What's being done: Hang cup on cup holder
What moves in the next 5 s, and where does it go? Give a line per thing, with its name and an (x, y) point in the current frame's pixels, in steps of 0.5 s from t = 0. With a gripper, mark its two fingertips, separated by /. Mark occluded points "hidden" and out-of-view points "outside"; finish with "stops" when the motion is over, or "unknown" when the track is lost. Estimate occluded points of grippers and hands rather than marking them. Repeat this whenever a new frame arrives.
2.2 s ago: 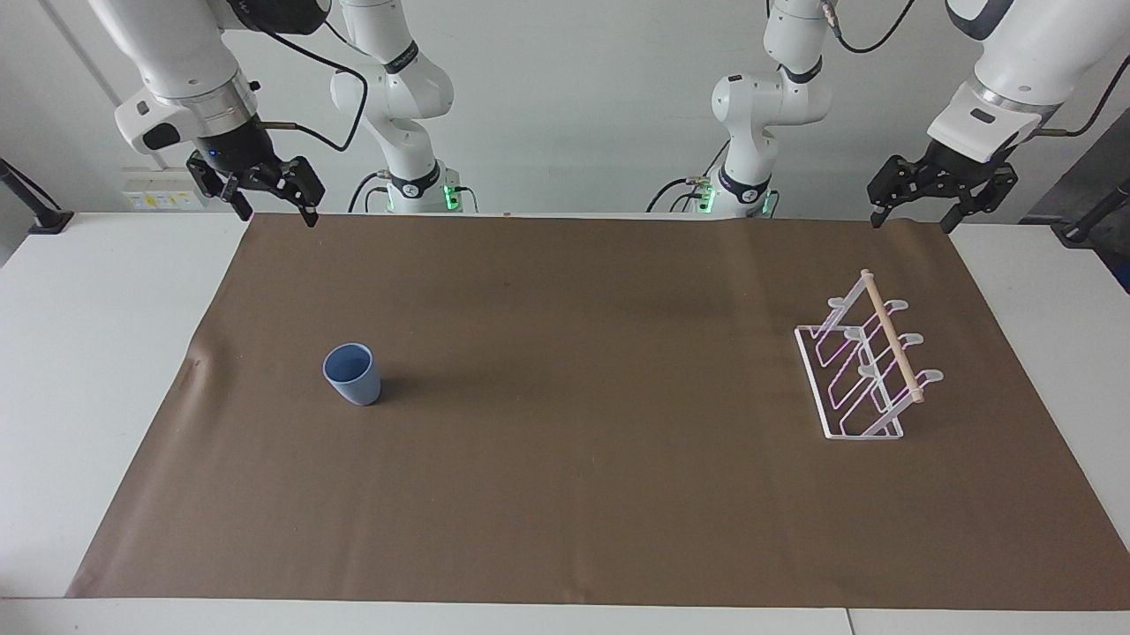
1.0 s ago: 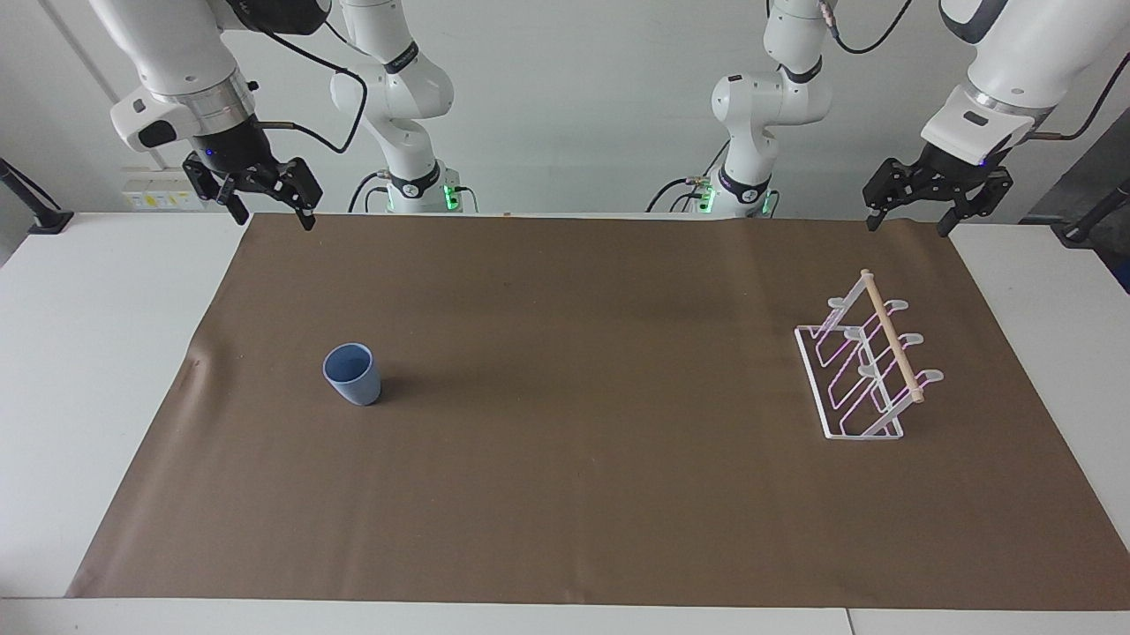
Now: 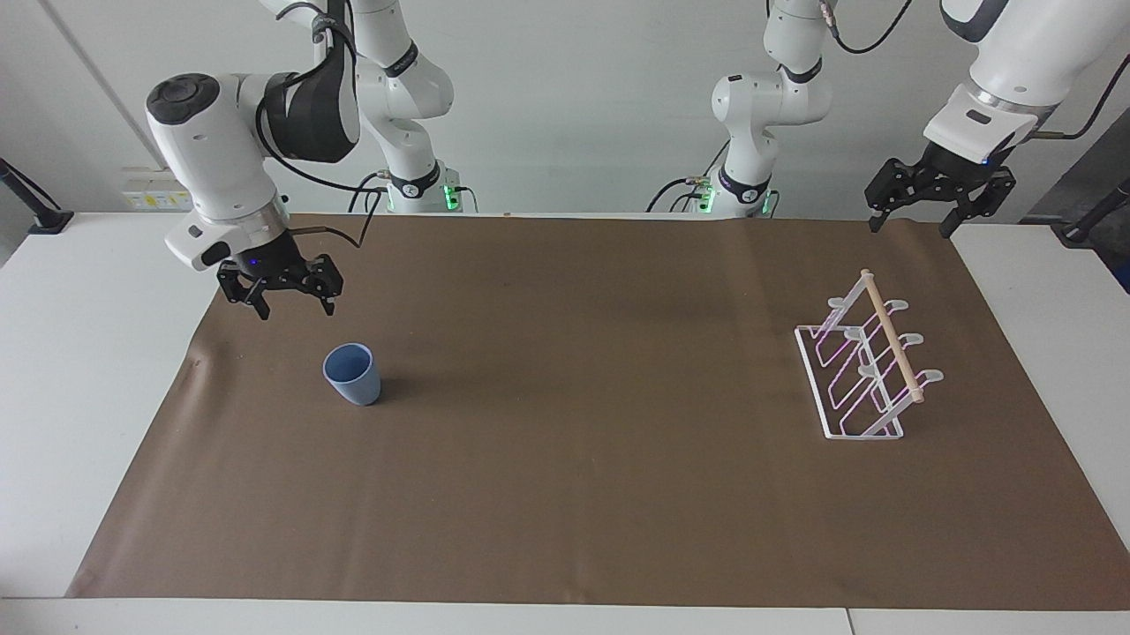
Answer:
blue plastic cup: (353, 374) (353, 374) (353, 374) (353, 374) (353, 374) (352, 377) (377, 366) (415, 347) (492, 296) (550, 257) (590, 238)
robot's left gripper: (879, 227)/(945, 231) (878, 227)/(945, 231) (879, 227)/(945, 231) (880, 227)/(946, 231) (889, 225)/(956, 228) (864, 226)/(932, 232) (847, 225)/(915, 233) (841, 225)/(908, 234) (809, 222)/(867, 229) (762, 225)/(800, 218) (718, 233)/(726, 210)
robot's right gripper: (269, 315)/(329, 311) (275, 368)/(331, 362) (295, 372)/(349, 365) (310, 376)/(343, 372) (325, 382)/(342, 380) (327, 382)/(330, 382) (348, 371)/(350, 370) (383, 350)/(386, 349) (469, 310)/(470, 308) (530, 264)/(531, 262) (570, 249)/(570, 248)

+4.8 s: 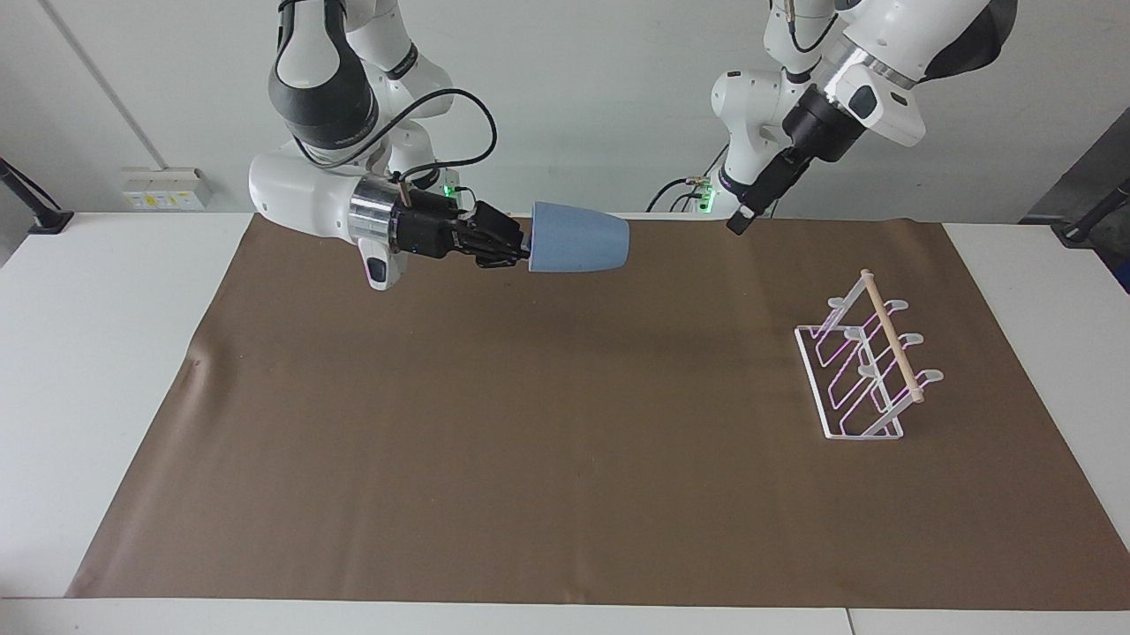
blue plastic cup: (577, 238) (610, 238) (614, 240) (617, 240) (618, 237) (617, 236) (616, 236) (615, 235) (612, 233) (590, 224) (595, 227)
robot's left gripper: (737, 228)/(758, 211) (706, 237)/(698, 208) (701, 251)/(677, 215) (684, 262)/(657, 223) (658, 257)/(632, 217) (638, 252)/(614, 212) (638, 263)/(614, 223) (636, 266)/(613, 228) (632, 264)/(613, 231) (610, 254)/(595, 223) (614, 256)/(599, 224)
robot's right gripper: (553, 255)/(553, 254) (588, 253)/(588, 251) (592, 255)/(592, 253) (594, 256)/(594, 255) (594, 256)/(594, 254) (593, 254)/(593, 252) (593, 255)/(593, 253) (592, 254)/(593, 252) (590, 252)/(590, 250) (587, 259)/(590, 238) (583, 262)/(586, 236)

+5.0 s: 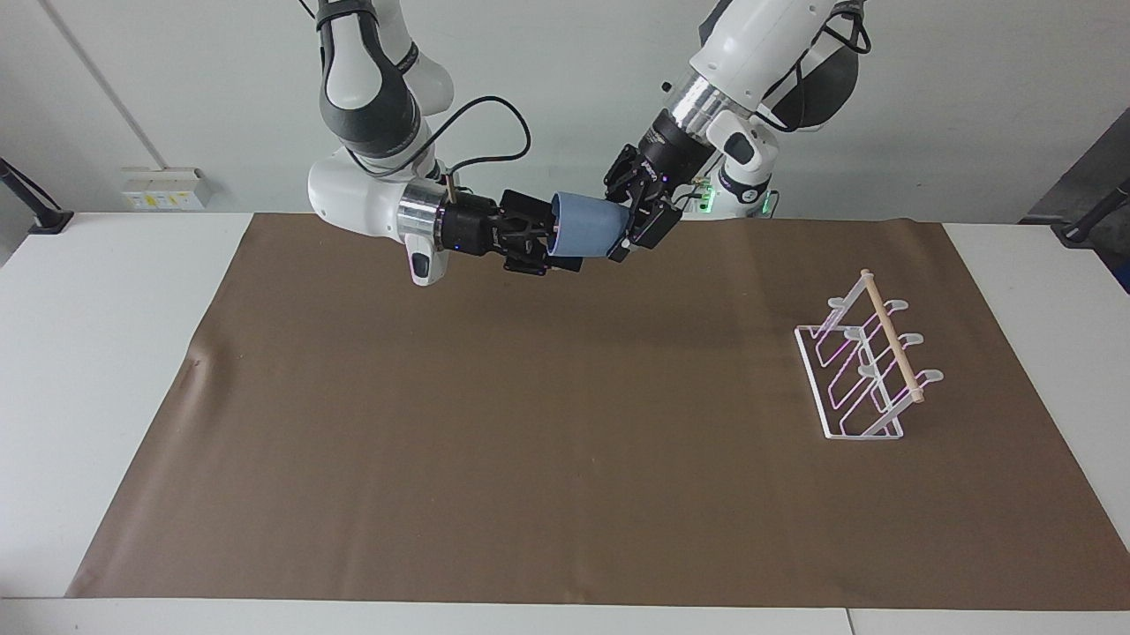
blue plastic cup: (595, 228) (625, 238) (673, 252) (730, 271) (790, 304) (832, 321) (864, 351) (877, 362) (868, 359) stops
robot's left gripper: (615, 257)/(600, 225) (640, 263)/(631, 230) (688, 281)/(682, 250) (750, 295)/(756, 266) (809, 326)/(820, 291) (847, 342)/(867, 305) (881, 377)/(906, 343) (891, 384)/(918, 352) (878, 380)/(905, 350) (883, 383)/(911, 354) (880, 388)/(909, 361)
robot's right gripper: (582, 263)/(586, 236) (537, 283)/(552, 246) (473, 301)/(514, 277) (390, 315)/(445, 305) (330, 293)/(392, 293) (273, 242)/(337, 247) (226, 227)/(288, 235) (242, 227)/(304, 232) stops

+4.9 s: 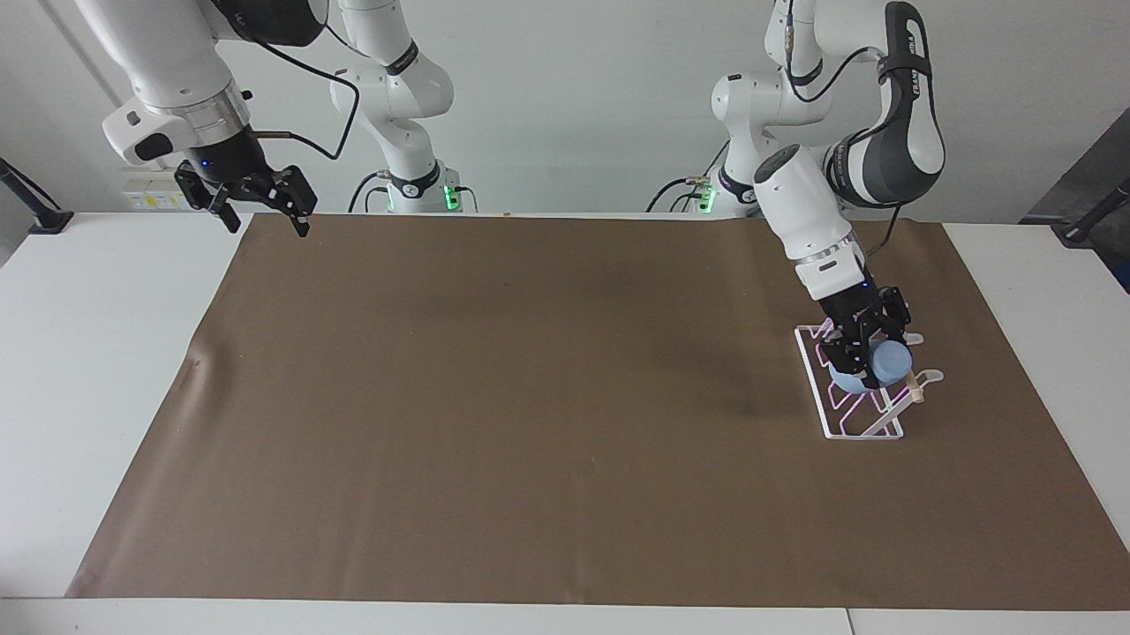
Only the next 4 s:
blue plastic cup: (869, 365) (865, 370) (854, 384) stops
robot's left gripper: (879, 387)/(908, 359) (874, 390)/(902, 365) (864, 390)/(902, 360) (864, 389)/(904, 357) (841, 363)/(870, 324) (837, 325)/(871, 289) (821, 268)/(873, 243) (815, 228)/(876, 218) (839, 208)/(902, 210)

